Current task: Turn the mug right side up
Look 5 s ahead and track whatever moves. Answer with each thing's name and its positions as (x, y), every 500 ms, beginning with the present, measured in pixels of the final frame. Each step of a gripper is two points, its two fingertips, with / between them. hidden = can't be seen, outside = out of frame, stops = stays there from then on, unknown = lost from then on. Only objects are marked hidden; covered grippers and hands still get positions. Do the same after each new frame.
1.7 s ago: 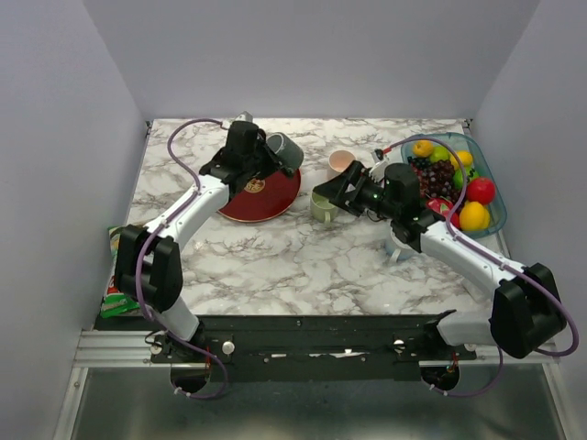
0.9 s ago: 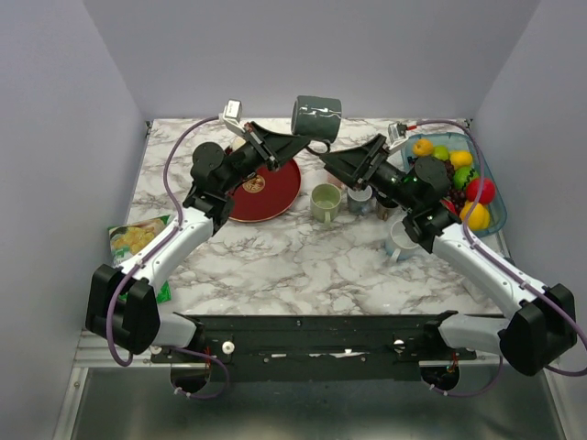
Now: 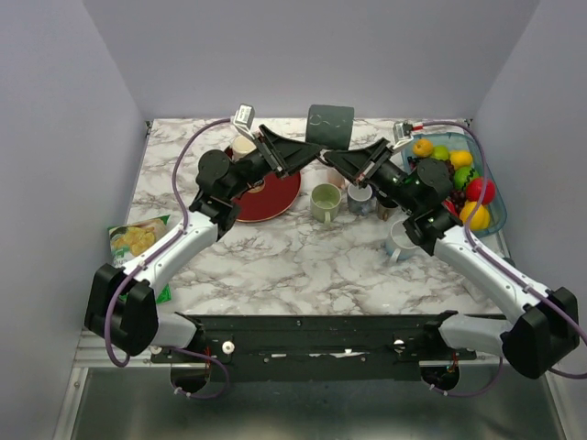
dark gray mug: (329, 126) (372, 166) (366, 230) (363, 231) stops
cream mug with black handle: (247, 152) (247, 152) (247, 152) (247, 152) (247, 152) (247, 152) (247, 152) (247, 152) (248, 153) (249, 158) (250, 169)
robot's left gripper: (318, 150)/(319, 145) (286, 171)/(305, 171) (257, 171)/(284, 169) (246, 175)/(273, 171) (219, 165)/(245, 151) (211, 157)/(228, 136) (219, 151)/(228, 128) (222, 160)/(226, 144) (228, 159)/(230, 146) (233, 152)/(233, 147) (238, 152)/(238, 151)
robot's right gripper: (327, 154)/(327, 155) (377, 185)/(379, 185) (370, 249)/(373, 250) (367, 251)/(371, 252) (362, 250)/(376, 251) (353, 238)/(383, 241) (360, 221)/(388, 226) (369, 219)/(397, 227) (368, 223)/(397, 231) stops

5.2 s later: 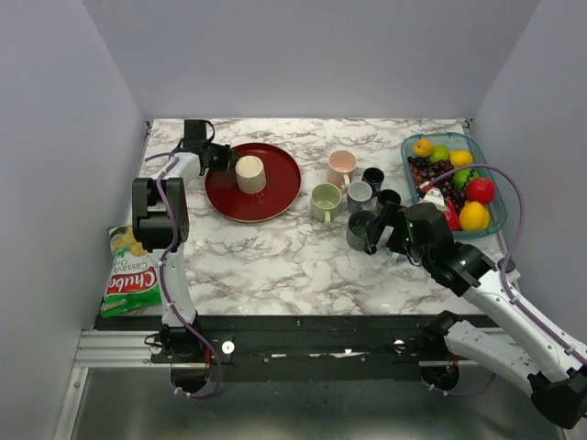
cream mug with black handle: (250, 174) (250, 181) (276, 187) (298, 219) (308, 231) (313, 230) hidden hidden (328, 231) (312, 233) (313, 237)
robot's left gripper: (240, 159)/(240, 158) (256, 160)/(257, 159) (286, 171)/(286, 171) (298, 235)/(298, 235) (317, 242)/(317, 242) (327, 239)/(327, 239) (332, 235)/(332, 235) (329, 227)/(336, 241) (311, 205)/(329, 234) (281, 169)/(310, 182) (272, 171)/(300, 178)
robot's right gripper: (368, 227)/(396, 235) (359, 224)/(387, 231) (338, 205)/(364, 208) (341, 189)/(361, 187) (328, 206)/(348, 205) (323, 214)/(338, 214) (323, 217)/(331, 217) (329, 221)/(329, 221) (341, 231)/(341, 231) (319, 237)/(320, 237) (321, 245)/(322, 245)

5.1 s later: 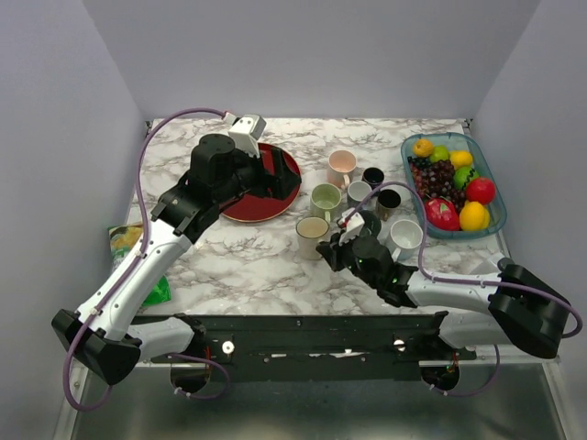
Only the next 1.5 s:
robot's left gripper: (273, 172)/(300, 179) (271, 176)/(298, 184) (244, 186)/(275, 192) (224, 201)/(257, 205)
robot's right gripper: (320, 245)/(321, 245) (322, 264)/(337, 257) (329, 233)/(358, 229) (378, 218)/(408, 223)

